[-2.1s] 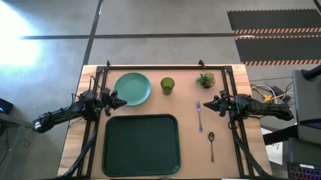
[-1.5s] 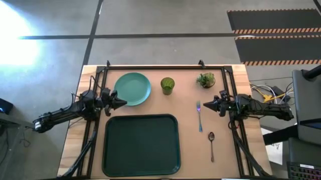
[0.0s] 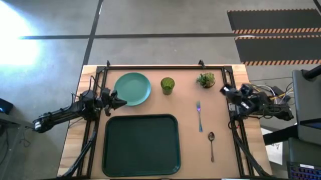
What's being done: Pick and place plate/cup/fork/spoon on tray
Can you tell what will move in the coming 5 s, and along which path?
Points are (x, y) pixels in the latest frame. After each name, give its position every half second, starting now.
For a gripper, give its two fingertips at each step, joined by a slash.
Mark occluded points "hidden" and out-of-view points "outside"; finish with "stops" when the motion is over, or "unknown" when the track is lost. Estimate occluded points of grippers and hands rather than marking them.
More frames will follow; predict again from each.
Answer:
robot's left gripper: (127, 104)/(127, 104) (126, 103)/(126, 103) (124, 99)/(124, 99) (110, 86)/(108, 91) (101, 83)/(99, 90) (101, 83)/(99, 90) stops
robot's right gripper: (226, 93)/(226, 93) (217, 89)/(217, 89) (216, 89)/(216, 89) (217, 88)/(217, 87) (211, 79)/(210, 76) (201, 92)/(203, 89) (202, 102)/(204, 100) (210, 105)/(213, 103) (208, 115)/(210, 114) (201, 122)/(203, 121) (196, 124)/(199, 121)

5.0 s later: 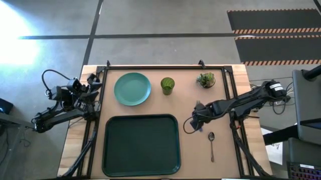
iridescent fork: (200, 116) (200, 116) (200, 116) (200, 116) (199, 116) (194, 115) (183, 108) (174, 119) (167, 141) (169, 147) (170, 147)
robot's right gripper: (196, 124)/(199, 121) (194, 120)/(198, 117) (194, 120)/(198, 118) (194, 121)/(199, 119) (195, 120)/(196, 120) (195, 119)/(195, 119) (183, 110)/(183, 110) (173, 124)/(173, 124) (165, 145)/(165, 145) (170, 152)/(170, 152) (171, 151)/(171, 151)

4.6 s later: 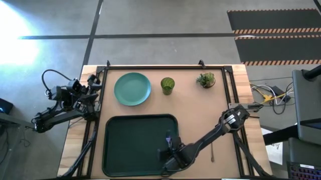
robot's right gripper: (170, 152)/(170, 152) (171, 151)/(171, 151) (170, 151)/(171, 151) (171, 148)/(174, 147) (192, 142)/(195, 141) (206, 149)/(209, 149) (208, 150)/(213, 149) (207, 152)/(212, 152) (210, 150)/(214, 150) (209, 149)/(211, 149) (208, 149)/(208, 149)

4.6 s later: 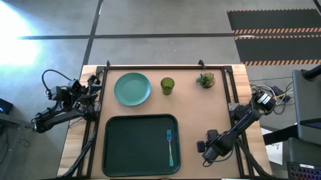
dark metal spoon: (211, 146) (206, 143) (187, 136) (171, 134) (163, 140) (161, 145) (163, 147) (163, 149) stops
robot's right gripper: (209, 149)/(209, 149) (203, 146)/(203, 146) (185, 133)/(185, 133) (165, 133)/(165, 133) (159, 143)/(159, 143) (159, 145)/(159, 145) (162, 150)/(162, 150) (163, 151)/(163, 151) (163, 152)/(163, 152) (162, 151)/(163, 150) (166, 142)/(166, 142)

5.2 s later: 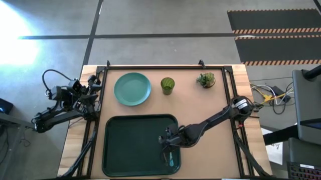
iridescent fork: (170, 147) (170, 147) (175, 145) (188, 143) (193, 145) (193, 145) (193, 145) (193, 146) (195, 146) stops
dark metal spoon: (163, 150) (163, 150) (168, 148) (181, 146) (186, 147) (186, 147) (186, 147) (186, 148) (188, 148) stops
dark green tray: (141, 145) (141, 145) (147, 144) (160, 143) (165, 143) (166, 143) (166, 143) (166, 144) (167, 144) stops
robot's left gripper: (102, 88)/(98, 96) (102, 88)/(98, 96) (101, 88)/(98, 95) (101, 88)/(98, 95) (101, 88)/(98, 96) (101, 88)/(98, 96) (101, 88)/(98, 96) (101, 88)/(98, 96) (101, 88)/(98, 96) (102, 88)/(98, 96) (119, 94)/(118, 99)
robot's right gripper: (170, 142)/(170, 142) (174, 143)/(174, 143) (180, 140)/(180, 140) (193, 139)/(193, 139) (201, 142)/(201, 142) (194, 136)/(194, 136) (194, 138)/(194, 138) (199, 141)/(199, 141) (202, 143)/(202, 143) (190, 134)/(190, 134) (184, 116)/(184, 116)

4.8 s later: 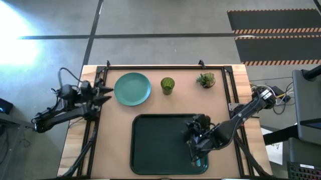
teal plate: (132, 89) (132, 89) (132, 89) (132, 89) (132, 89) (132, 89) (128, 85) (129, 87) (139, 102) (154, 115) (163, 127)
robot's left gripper: (114, 91)/(111, 97) (124, 100)/(124, 105) (128, 106)/(129, 109) (130, 101)/(132, 107) (129, 100)/(130, 107) (127, 101)/(128, 107) (127, 99)/(127, 99) (129, 100)/(129, 100) (135, 115)/(135, 115) (147, 130)/(147, 130) (159, 146)/(159, 146)
robot's right gripper: (185, 122)/(185, 122) (184, 106)/(184, 106) (185, 104)/(185, 104) (185, 106)/(185, 106) (185, 106)/(185, 106) (185, 106)/(185, 106) (185, 106)/(185, 106) (185, 105)/(185, 105) (185, 105)/(185, 105) (187, 106)/(187, 106) (190, 107)/(190, 107)

